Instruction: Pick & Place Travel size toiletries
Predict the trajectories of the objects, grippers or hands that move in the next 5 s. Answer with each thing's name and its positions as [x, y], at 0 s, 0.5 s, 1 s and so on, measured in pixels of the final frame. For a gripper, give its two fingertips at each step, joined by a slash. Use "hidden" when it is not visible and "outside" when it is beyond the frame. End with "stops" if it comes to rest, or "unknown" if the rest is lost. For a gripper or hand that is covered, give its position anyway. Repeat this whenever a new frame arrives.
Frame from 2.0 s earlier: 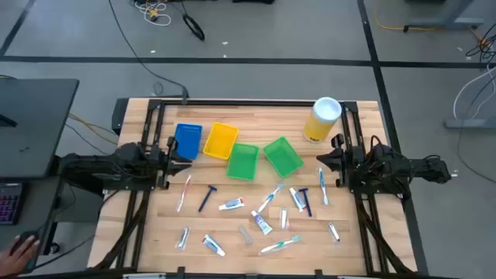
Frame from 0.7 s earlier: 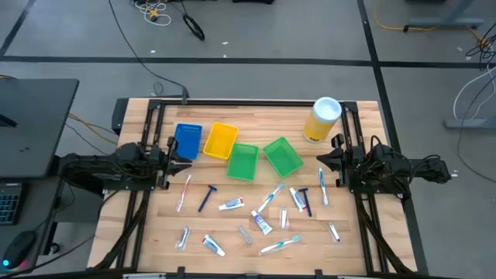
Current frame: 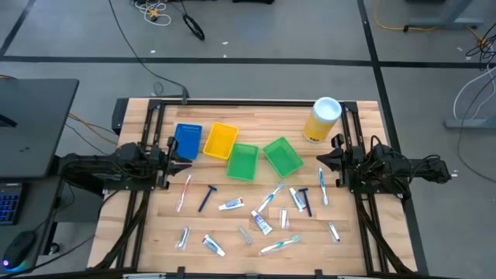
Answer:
robot's left gripper: [192, 162]/[191, 166] [192, 162]/[191, 166] [192, 162]/[191, 166] [192, 162]/[191, 165] [192, 161]/[192, 164] [192, 155]/[192, 158] [186, 145]/[186, 148] [177, 141]/[177, 144] [192, 135]/[192, 138] [201, 130]/[201, 133] [201, 130]/[201, 133]
robot's right gripper: [317, 157]/[317, 157] [317, 157]/[317, 157] [317, 157]/[317, 157] [317, 157]/[317, 157] [317, 157]/[317, 157] [318, 157]/[318, 157] [326, 134]/[326, 134] [345, 127]/[345, 127] [325, 132]/[325, 132] [303, 156]/[303, 156] [323, 178]/[323, 178]

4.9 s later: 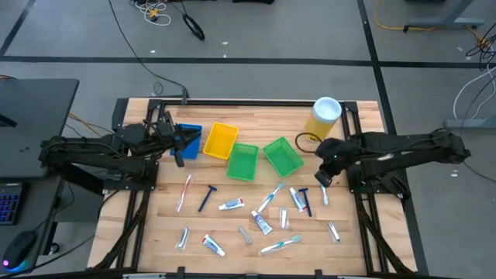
robot's right gripper: [317, 177]/[317, 177] [325, 182]/[327, 181] [325, 182]/[327, 180] [324, 183]/[327, 180] [322, 187]/[329, 183] [324, 195]/[331, 192] [323, 196]/[329, 193] [324, 195]/[327, 193] [324, 194]/[327, 192] [326, 193]/[328, 192] [321, 189]/[323, 188]

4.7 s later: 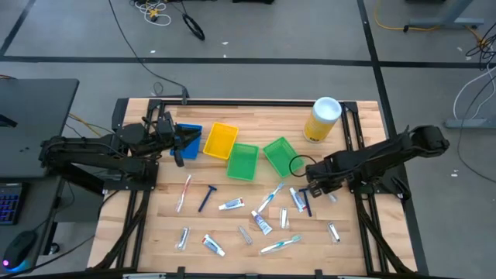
blue and white wrapped toothbrush: [322, 186] [315, 176] [306, 174] [299, 179] stops
green plastic basket: [283, 157] [277, 152] [273, 150] stops
robot's left gripper: [201, 130]/[201, 133] [201, 130]/[201, 133] [201, 130]/[202, 133] [201, 130]/[202, 134] [197, 130]/[197, 131] [187, 128]/[188, 128] stops
robot's right gripper: [326, 192]/[328, 191] [316, 182]/[318, 182] [305, 170]/[306, 169] [305, 175]/[307, 174] [302, 164]/[303, 162] [299, 145]/[300, 144] [299, 166]/[301, 162] [299, 179]/[304, 172] [301, 184]/[308, 177] [299, 186]/[305, 180] [300, 186]/[305, 182]

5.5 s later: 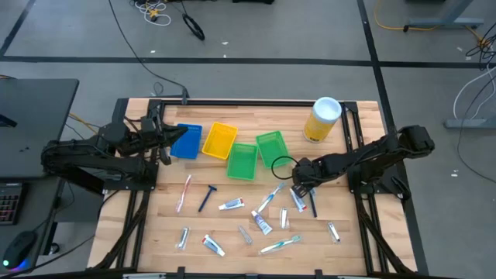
blue and white wrapped toothbrush: [305, 179] [311, 176] [296, 155] [283, 143] [275, 144] [273, 148] stops
robot's left gripper: [188, 128]/[188, 129] [188, 128]/[188, 129] [188, 128]/[188, 129] [188, 128]/[188, 128] [188, 128]/[188, 128] [188, 128]/[188, 128] [188, 128]/[188, 128] [188, 128]/[188, 129] [196, 142]/[196, 143] [214, 158]/[214, 163] [216, 164]/[217, 169]
robot's right gripper: [304, 183]/[305, 182] [309, 180]/[310, 179] [295, 160]/[296, 160] [280, 144]/[281, 143] [273, 148]/[274, 147] [272, 151]/[273, 150] [273, 152]/[274, 150] [272, 152]/[275, 147] [267, 159]/[269, 152] [269, 181]/[268, 173] [274, 198]/[271, 189]

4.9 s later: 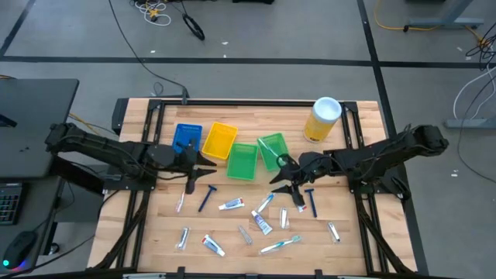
robot's right gripper: [272, 193]/[270, 185] [272, 206]/[270, 198] [272, 206]/[268, 195] [271, 201]/[268, 191] [270, 198]/[269, 194] [267, 195]/[266, 192] [269, 195]/[268, 190] [270, 198]/[268, 190] [264, 202]/[261, 192] stops

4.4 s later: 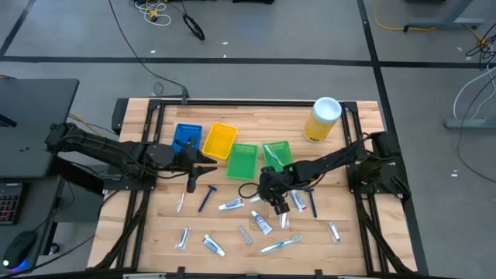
blue and white wrapped toothbrush: [269, 195] [268, 194] [268, 193] [267, 192] [272, 181] [276, 169] [280, 157] stops
robot's right gripper: [266, 202]/[262, 192] [266, 202]/[262, 191] [265, 197]/[264, 194] [263, 197]/[263, 195] [267, 174]/[267, 172] [272, 150]/[273, 149] [275, 152]/[276, 151] [275, 150]/[277, 149] [273, 152]/[277, 147] [273, 165]/[276, 158] [290, 191]/[291, 182]

